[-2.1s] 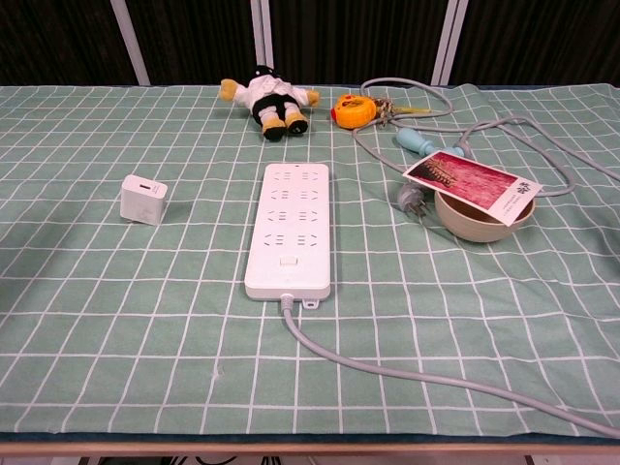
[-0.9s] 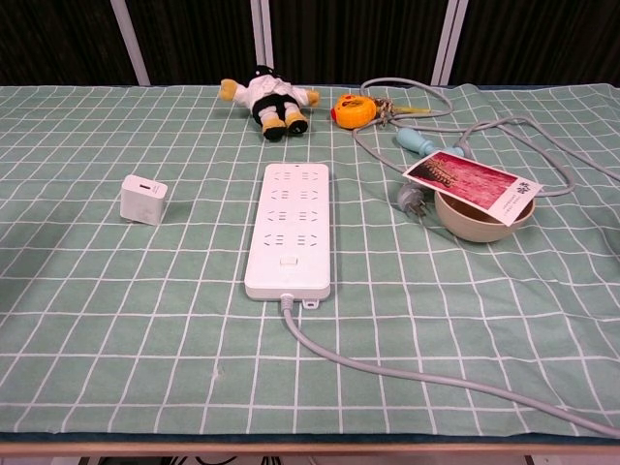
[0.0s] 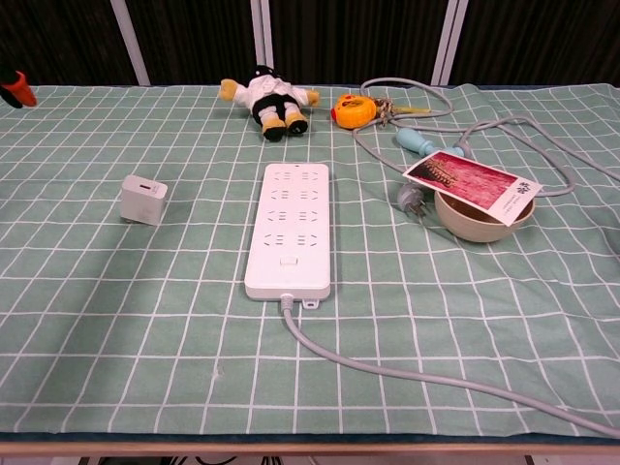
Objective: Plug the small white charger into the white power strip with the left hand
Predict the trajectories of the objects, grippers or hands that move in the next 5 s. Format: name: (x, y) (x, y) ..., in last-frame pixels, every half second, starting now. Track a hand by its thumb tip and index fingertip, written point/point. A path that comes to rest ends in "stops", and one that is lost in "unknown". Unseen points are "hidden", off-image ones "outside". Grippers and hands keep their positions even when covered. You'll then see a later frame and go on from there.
small white charger: (143, 200) (143, 200) (143, 200) (143, 200) (143, 200) (143, 199) (149, 188) (182, 149) (235, 144) (268, 156) (287, 167)
left robot hand: (0, 161)/(33, 104) (80, 190)/(117, 129) (113, 201)/(145, 147) (130, 207)/(156, 164) (139, 213)/(160, 178) (144, 217)/(161, 187) (157, 197)/(165, 175) (193, 156)/(197, 132) (245, 149)/(248, 125) (280, 160)/(280, 138) (298, 170)/(298, 148)

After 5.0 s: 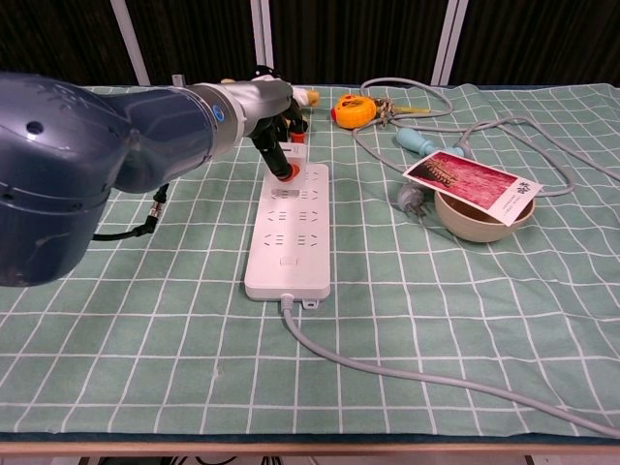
small white charger: (286, 167) (298, 169) (299, 172) (298, 177) (296, 179) (291, 182) (283, 188) stops
white power strip: (291, 231) (291, 231) (291, 232) (290, 234) (288, 234) (284, 238) (277, 246) stops
left robot hand: (297, 170)/(297, 148) (310, 172)/(309, 151) (311, 175)/(311, 154) (310, 181)/(310, 160) (307, 184)/(307, 163) (294, 196)/(300, 159) (288, 182)/(299, 131) (340, 93)/(329, 89) (383, 102)/(358, 95) (365, 131)/(340, 121) (359, 142)/(335, 133)

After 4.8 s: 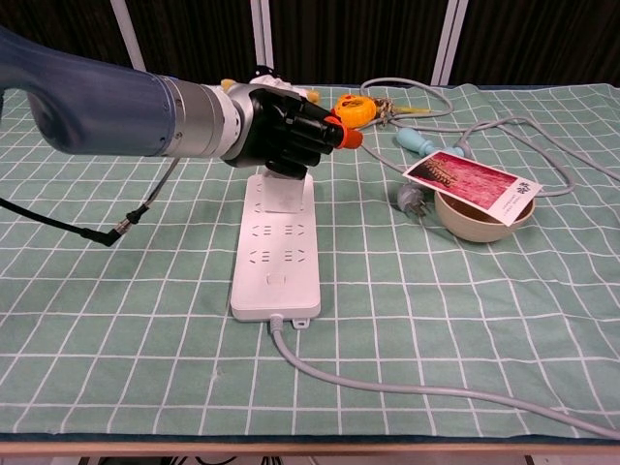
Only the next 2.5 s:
left robot hand: (361, 139)/(337, 130) (356, 148)/(330, 139) (352, 146)/(327, 137) (346, 149)/(323, 139) (322, 132)/(307, 121) (251, 107)/(263, 84)

